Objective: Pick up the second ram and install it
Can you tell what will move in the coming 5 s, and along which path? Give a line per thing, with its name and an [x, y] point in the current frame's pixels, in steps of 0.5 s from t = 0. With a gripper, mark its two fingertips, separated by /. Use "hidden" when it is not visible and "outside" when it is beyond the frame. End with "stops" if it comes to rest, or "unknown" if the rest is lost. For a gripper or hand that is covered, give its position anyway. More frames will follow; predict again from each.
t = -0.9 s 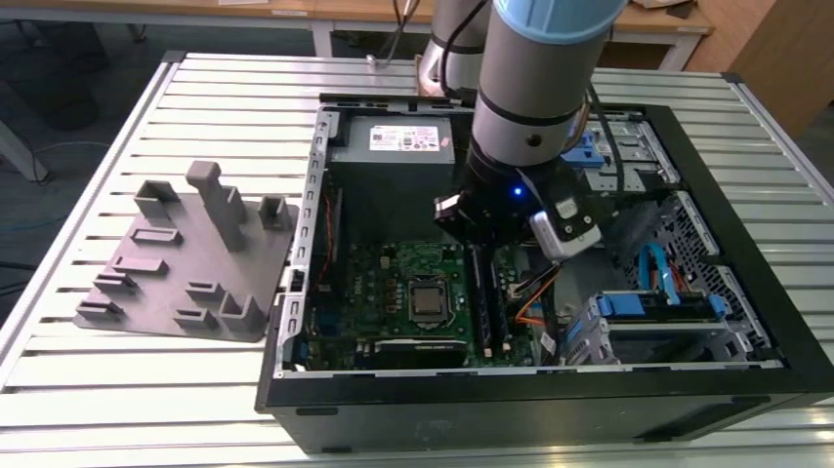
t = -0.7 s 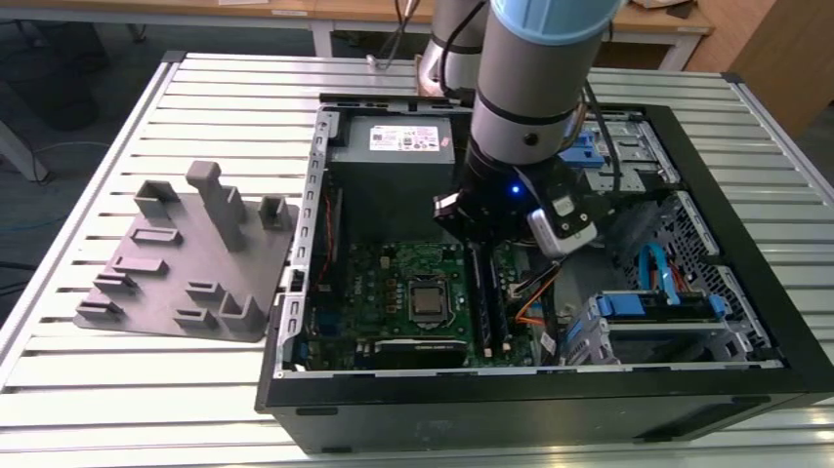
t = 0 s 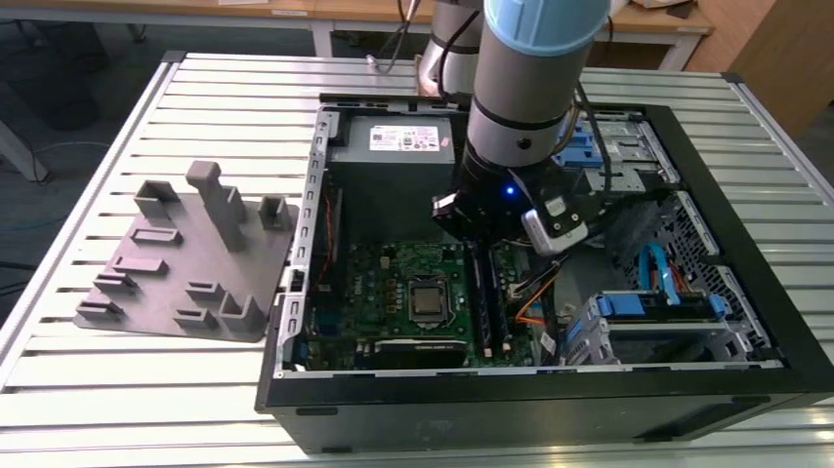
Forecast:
gripper: [481, 255]/[481, 255] [478, 256]/[478, 256] [478, 258]/[478, 258] [478, 257]/[478, 257] [479, 260]/[479, 260] [480, 274]/[480, 274] [482, 289]/[482, 289] [484, 304]/[484, 304] [484, 311]/[484, 311] [484, 312]/[484, 312] [487, 304]/[487, 304]

